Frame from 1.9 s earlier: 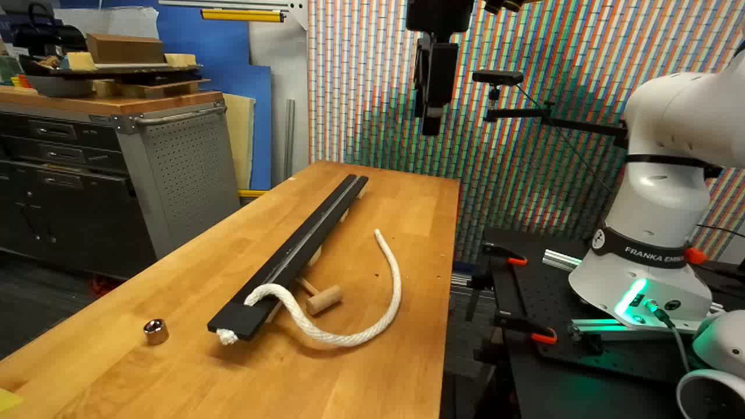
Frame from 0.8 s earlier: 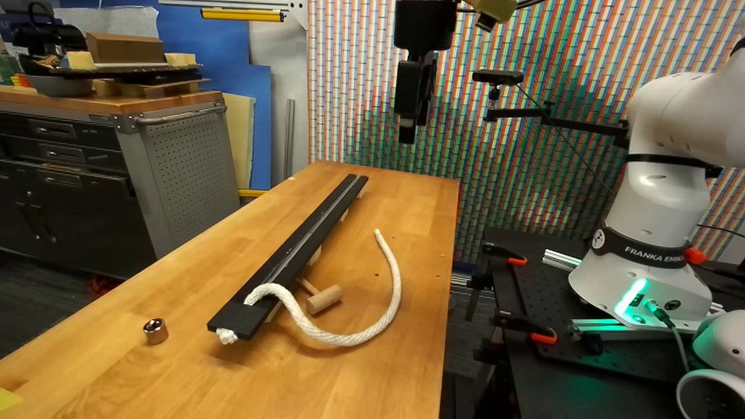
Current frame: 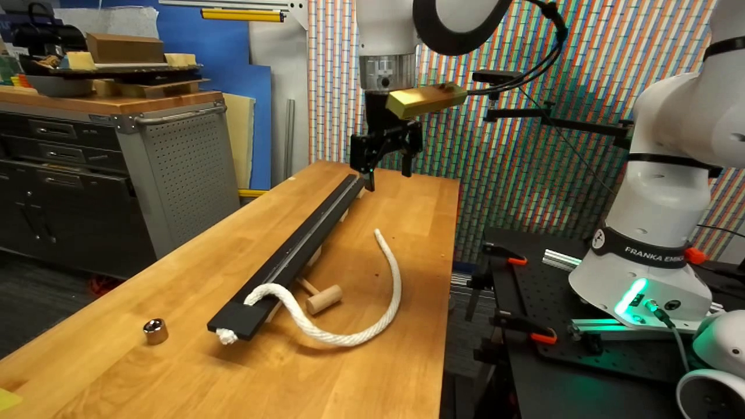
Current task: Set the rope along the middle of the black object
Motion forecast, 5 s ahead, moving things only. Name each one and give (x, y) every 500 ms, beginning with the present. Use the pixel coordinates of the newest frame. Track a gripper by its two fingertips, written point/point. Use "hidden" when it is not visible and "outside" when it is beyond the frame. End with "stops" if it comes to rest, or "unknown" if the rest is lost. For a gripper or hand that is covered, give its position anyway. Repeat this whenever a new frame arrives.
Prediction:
white rope: (335, 307) (335, 307) (335, 307) (335, 307) (335, 307) (335, 306) (330, 293) (325, 279) (319, 265) (313, 251) (309, 246)
small wooden mallet: (317, 294) (317, 294) (317, 294) (317, 294) (317, 294) (316, 294) (314, 293) (312, 292) (306, 288) (298, 282) (298, 282)
gripper: (405, 176)/(371, 189) (397, 194)/(361, 202) (401, 211)/(365, 217) (402, 227)/(368, 234) (402, 239)/(373, 247) (390, 242)/(380, 245) (386, 240)/(382, 241) (376, 206)/(372, 206) (374, 168)/(371, 167) (379, 158)/(376, 158) (384, 160)/(381, 159)

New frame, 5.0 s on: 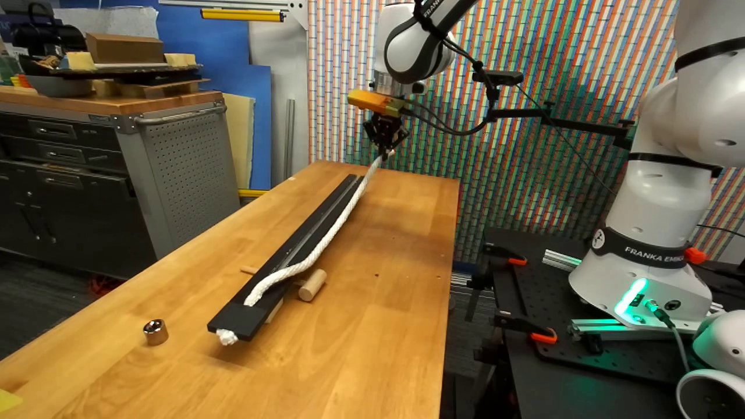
gripper: (384, 160)/(381, 159) (380, 164)/(377, 163) (367, 167)/(365, 167) (364, 173)/(361, 173) (360, 174)/(357, 173) (360, 181)/(357, 181) (354, 177)/(351, 176) (352, 178)/(349, 177) (354, 181)/(351, 181) (359, 180)/(351, 179) (372, 177)/(350, 176)

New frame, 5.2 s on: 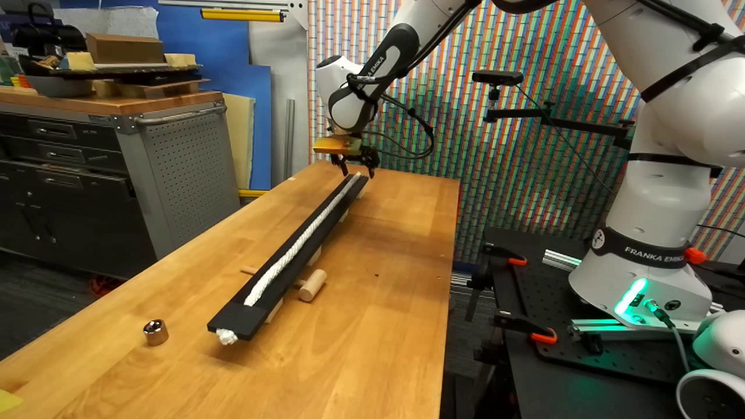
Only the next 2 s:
gripper: (372, 176)/(347, 174) (353, 163)/(325, 160) (333, 141)/(297, 142) (332, 124)/(294, 131) (342, 110)/(310, 125)

